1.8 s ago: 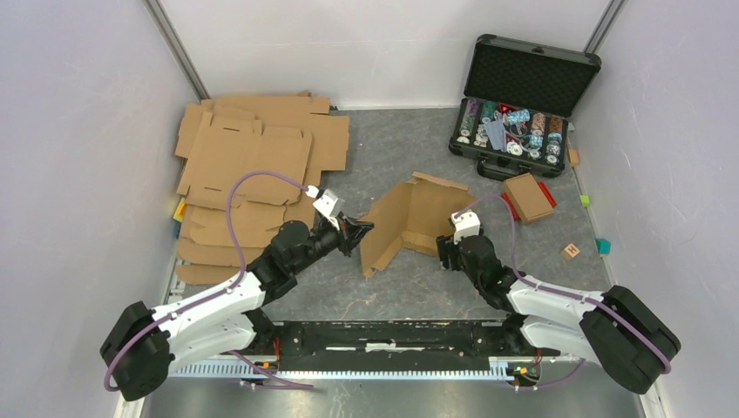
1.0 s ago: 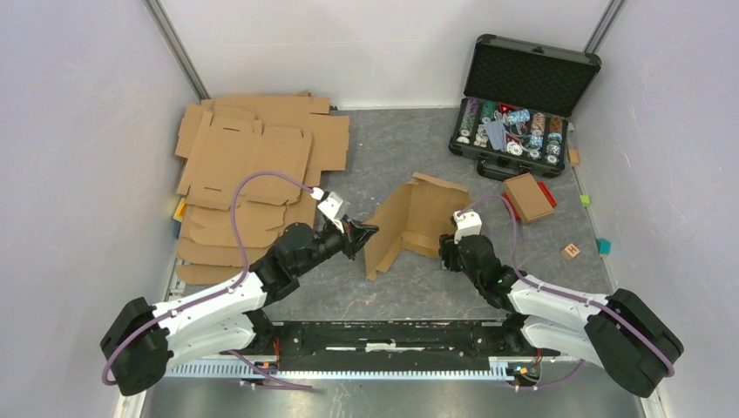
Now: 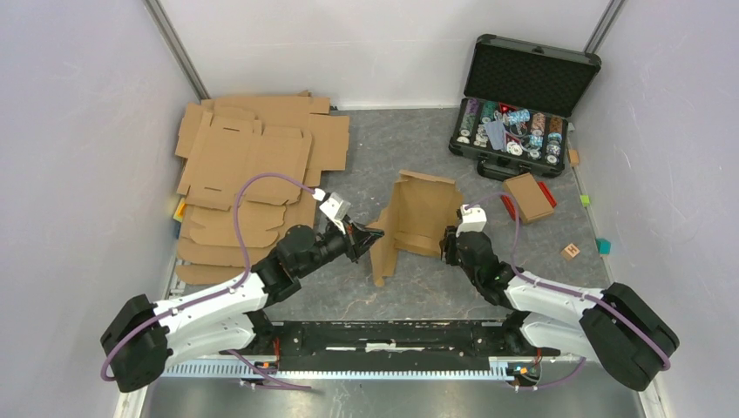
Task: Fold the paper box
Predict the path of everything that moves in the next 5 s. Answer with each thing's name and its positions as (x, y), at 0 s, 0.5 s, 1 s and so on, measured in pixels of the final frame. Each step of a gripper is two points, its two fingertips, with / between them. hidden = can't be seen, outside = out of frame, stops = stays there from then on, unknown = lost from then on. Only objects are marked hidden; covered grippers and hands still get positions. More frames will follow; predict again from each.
robot's left gripper: (383, 231)/(383, 231) (380, 234)/(380, 234) (380, 234)/(380, 234) (388, 236)/(388, 236) (397, 239)/(397, 239) (383, 235)/(383, 235) (376, 235)/(381, 239) (374, 231)/(374, 231) (383, 234)/(383, 234) stops
robot's right gripper: (440, 241)/(451, 240) (444, 228)/(460, 225) (458, 219)/(460, 219) (455, 220)/(457, 220) (449, 224)/(453, 224) (445, 233)/(456, 231) (445, 235)/(453, 234) (438, 235)/(458, 231) (439, 237)/(446, 234) (431, 233)/(456, 226) (437, 231)/(468, 224)

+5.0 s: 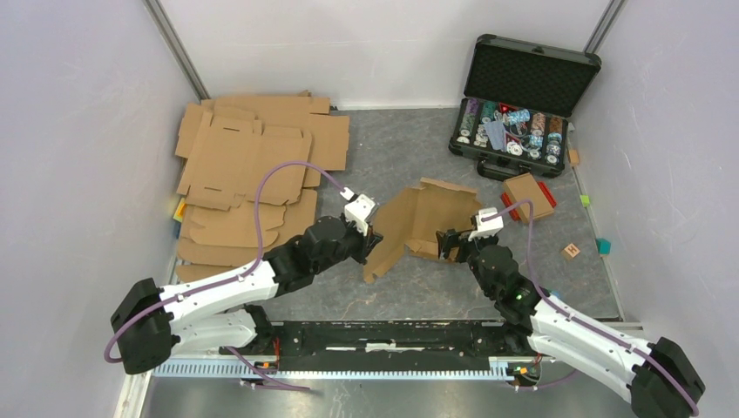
robot's right gripper: (438, 231)/(468, 225) (444, 243)/(459, 240) (427, 257)/(454, 246) (426, 259)/(447, 249) (423, 260)/(449, 248) (429, 254)/(457, 245) (445, 247)/(473, 244) (448, 249)/(474, 244) (455, 231)/(479, 227) (453, 232)/(462, 230) (444, 239)/(453, 236)

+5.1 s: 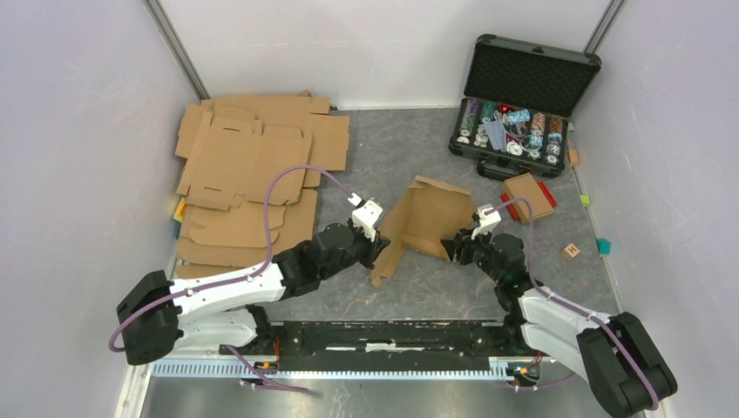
robot's right gripper: (441, 240)/(452, 235) (444, 247)/(459, 242) (440, 257)/(457, 249) (440, 257)/(456, 250) (441, 255)/(453, 250) (444, 250)/(458, 246) (446, 242)/(461, 237) (444, 240)/(456, 237) (442, 240)/(458, 237) (445, 240)/(463, 237) (458, 245)/(476, 244)

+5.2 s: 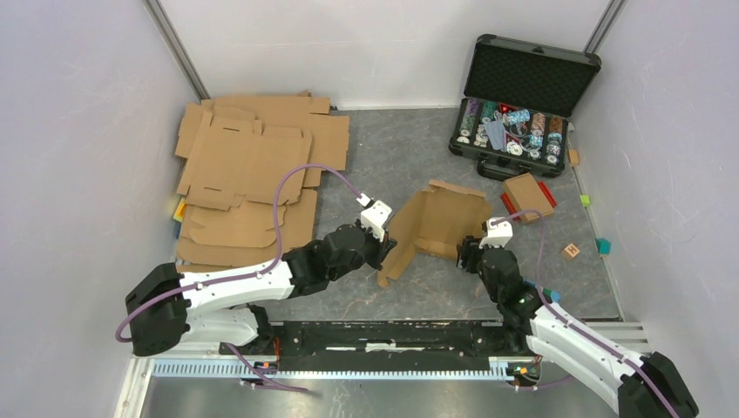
robot's left gripper: (396, 241)/(396, 241) (396, 241)/(396, 241) (396, 241)/(396, 241) (397, 241)/(397, 241) (400, 241)/(400, 241) (402, 241)/(402, 241) (404, 242)/(404, 242) (407, 244)/(407, 244) stops
robot's right gripper: (458, 244)/(478, 243) (465, 242)/(478, 241) (461, 243)/(466, 243) (450, 246)/(464, 242) (441, 257)/(461, 248) (442, 256)/(460, 249) (449, 247)/(461, 244) (452, 246)/(462, 244) (455, 244)/(462, 243) (452, 241)/(465, 240) (449, 239)/(467, 239)

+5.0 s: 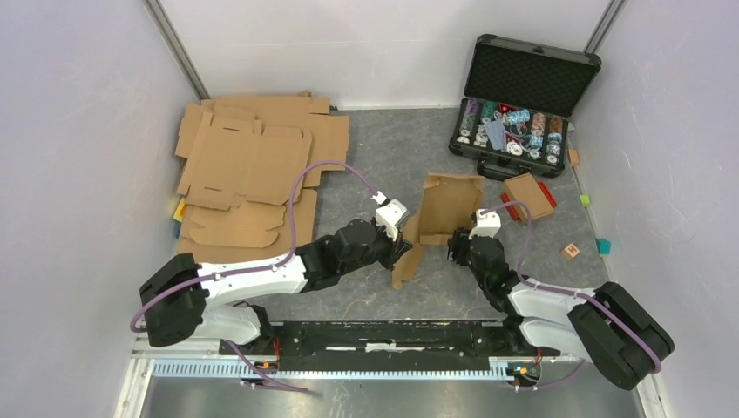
brown cardboard box: (440, 219) (440, 219) (439, 218) (438, 219) (436, 220) (436, 221) (437, 220) (440, 219) (441, 221) (435, 220) (424, 215)
robot's left gripper: (412, 245)/(412, 245) (412, 245)/(412, 245) (412, 245)/(412, 245) (412, 245)/(412, 245) (409, 245)/(409, 245) (405, 246)/(405, 246) (407, 247)/(407, 247) (407, 247)/(407, 247) (405, 247)/(405, 247) (398, 244)/(398, 244) (382, 232)/(382, 232)
robot's right gripper: (449, 239)/(467, 239) (450, 237)/(467, 238) (451, 233)/(466, 234) (450, 230)/(465, 230) (449, 227)/(462, 227) (443, 235)/(466, 233) (440, 233)/(466, 233) (438, 228)/(466, 227) (443, 220)/(474, 220) (446, 225)/(477, 217) (449, 204)/(481, 186)

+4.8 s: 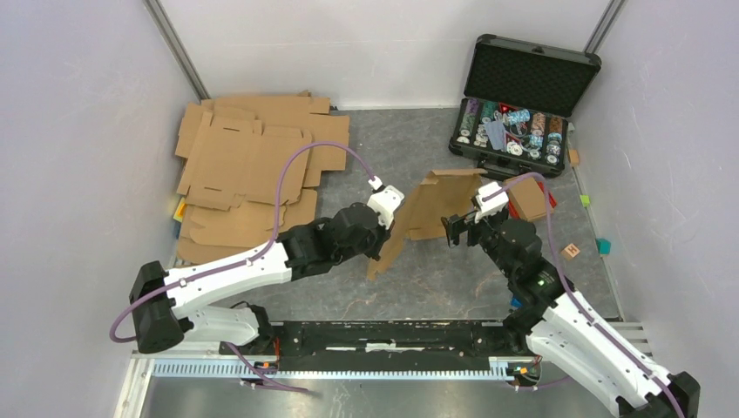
brown cardboard box: (428, 215) (418, 216) (414, 218) (409, 219) (408, 224) (420, 204) (419, 211) (426, 218) stops
robot's left gripper: (388, 234)/(388, 234) (376, 231)/(376, 231) (373, 232)/(373, 232) (373, 233)/(373, 233) (370, 235)/(370, 235) (344, 212)/(372, 237) (324, 212)/(356, 229) (330, 233)/(360, 239) (357, 238)/(377, 242) (372, 234)/(387, 238) (378, 242)/(384, 244)
robot's right gripper: (443, 217)/(474, 202) (451, 204)/(482, 182) (445, 205)/(466, 180) (443, 190)/(466, 166) (446, 185)/(453, 178) (452, 184)/(452, 184) (473, 213)/(473, 213) (468, 241)/(471, 242) (463, 243)/(494, 245) (458, 252)/(488, 252) (454, 251)/(483, 250)

